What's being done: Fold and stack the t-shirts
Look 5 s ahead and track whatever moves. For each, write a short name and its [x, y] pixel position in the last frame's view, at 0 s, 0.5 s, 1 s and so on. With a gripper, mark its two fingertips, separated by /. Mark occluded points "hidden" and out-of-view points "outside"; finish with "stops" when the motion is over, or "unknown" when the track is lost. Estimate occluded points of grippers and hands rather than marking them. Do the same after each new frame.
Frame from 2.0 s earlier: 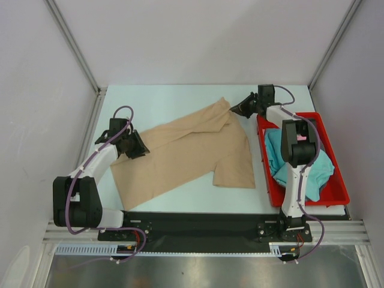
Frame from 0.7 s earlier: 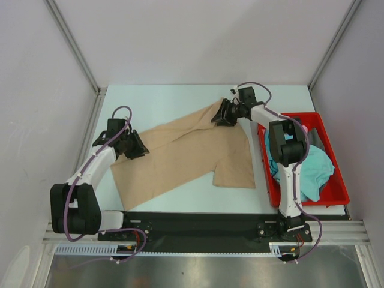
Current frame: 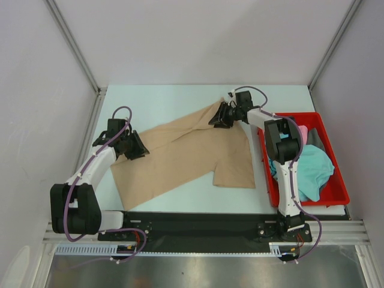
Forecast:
robot's right gripper: [209, 124]/[213, 126] [208, 122]/[208, 122] [212, 132]/[212, 132] [212, 140]/[212, 140] [212, 145]/[212, 145] [210, 122]/[218, 131] [237, 129]/[237, 129] [225, 131]/[228, 133] [224, 131]/[226, 133] [225, 132]/[225, 132] [228, 136]/[228, 136]

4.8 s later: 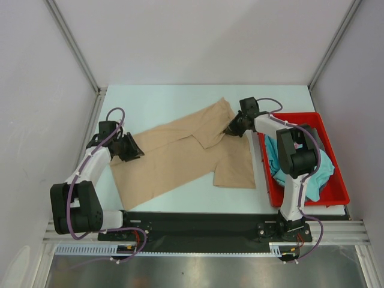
tan t-shirt: [183, 154] [183, 154] [183, 154] [183, 154] [183, 154] [183, 154] [183, 154] [183, 148] [180, 141] stops
robot's left gripper: [140, 156]/[143, 154] [139, 155]/[143, 153] [139, 155]/[143, 153] [129, 155]/[137, 151] [103, 156]/[114, 145] [105, 155]/[116, 145] [107, 149]/[114, 143] [109, 141]/[109, 141] [98, 135]/[107, 127] [106, 157]/[116, 147] [135, 161]/[146, 155]
robot's right gripper: [226, 132]/[226, 132] [228, 139]/[228, 139] [228, 144]/[228, 144] [225, 120]/[241, 128] [223, 94]/[238, 96] [220, 103]/[231, 105] [222, 103]/[226, 105] [228, 100]/[228, 100] [228, 93]/[231, 95] [236, 94]/[243, 97] [231, 127]/[235, 128]

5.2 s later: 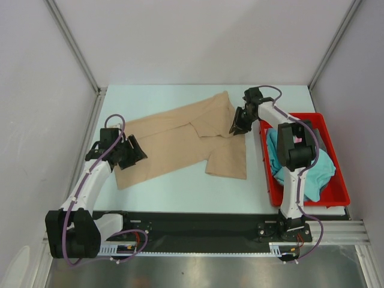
robot's left gripper: [135, 163]/[146, 157] [135, 163]/[146, 157] [130, 158]/[142, 152] [119, 175]/[126, 167] [117, 195]/[122, 188] [118, 194]/[121, 188] [120, 188]/[120, 188] [120, 188]/[120, 188] [118, 192]/[120, 186] [118, 189]/[118, 189] [117, 194]/[117, 194]
robot's right gripper: [230, 132]/[234, 134] [229, 135]/[233, 137] [232, 136]/[232, 136] [232, 136]/[237, 139] [228, 144]/[239, 147] [231, 152]/[242, 155] [240, 159]/[248, 161] [241, 158]/[249, 160] [241, 157]/[247, 159] [242, 158]/[242, 158] [247, 160]/[247, 160]

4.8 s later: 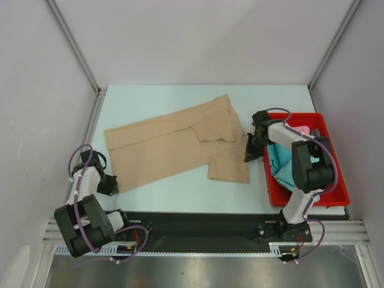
tan t-shirt: [181, 143] [180, 142] [176, 133] stops
robot's left gripper: [116, 192]/[116, 192] [112, 181]/[112, 181] [107, 166]/[107, 166] [108, 161]/[108, 161] [108, 154]/[108, 154] [108, 154]/[108, 154] [108, 153]/[108, 153] [97, 159]/[105, 147] [121, 153]/[125, 148] [121, 161]/[123, 160] [120, 165]/[121, 164]
robot's right gripper: [246, 161]/[246, 161] [244, 143]/[244, 143] [239, 118]/[239, 118] [234, 111]/[234, 111] [233, 113]/[233, 113] [231, 111]/[231, 111] [231, 112]/[231, 112] [230, 104]/[236, 108] [225, 114]/[232, 117] [211, 137]/[212, 137] [194, 130]/[194, 130]

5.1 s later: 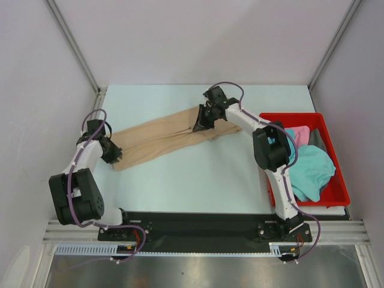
robot's left gripper: [118, 160]/[120, 158] [122, 163]/[123, 161] [122, 165]/[123, 164] [122, 166]/[123, 165] [122, 169]/[123, 168] [115, 158]/[116, 157] [116, 170]/[116, 170] [116, 172]/[116, 172] [114, 174]/[114, 174] [115, 178]/[115, 178] [118, 176]/[119, 175]
robot's right gripper: [193, 131]/[193, 131] [188, 139]/[188, 139] [188, 130]/[188, 130] [192, 123]/[193, 123] [195, 123]/[197, 124] [194, 130]/[196, 130] [196, 130]/[197, 130] [195, 128]/[197, 128] [196, 131]/[198, 131] [201, 138]/[203, 138] [234, 118]/[240, 120]

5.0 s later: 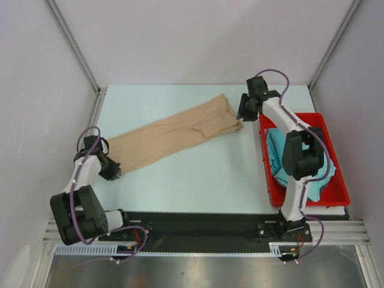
robot's left gripper: [119, 177]/[119, 176] [122, 180]/[123, 179] [122, 180]/[123, 180] [122, 180]/[122, 180] [122, 180]/[122, 180] [113, 181]/[113, 181] [115, 184]/[121, 173] [120, 181]/[124, 172] [124, 181]/[129, 170] [125, 175]/[125, 175] [107, 180]/[107, 180]
robot's right gripper: [237, 119]/[242, 121] [239, 128]/[245, 129] [240, 128]/[241, 128] [248, 120]/[248, 120] [244, 118]/[252, 119] [243, 124]/[244, 124] [242, 124]/[243, 125] [242, 127]/[243, 127] [243, 126]/[244, 126] [242, 126]/[244, 127] [237, 132]/[240, 133]

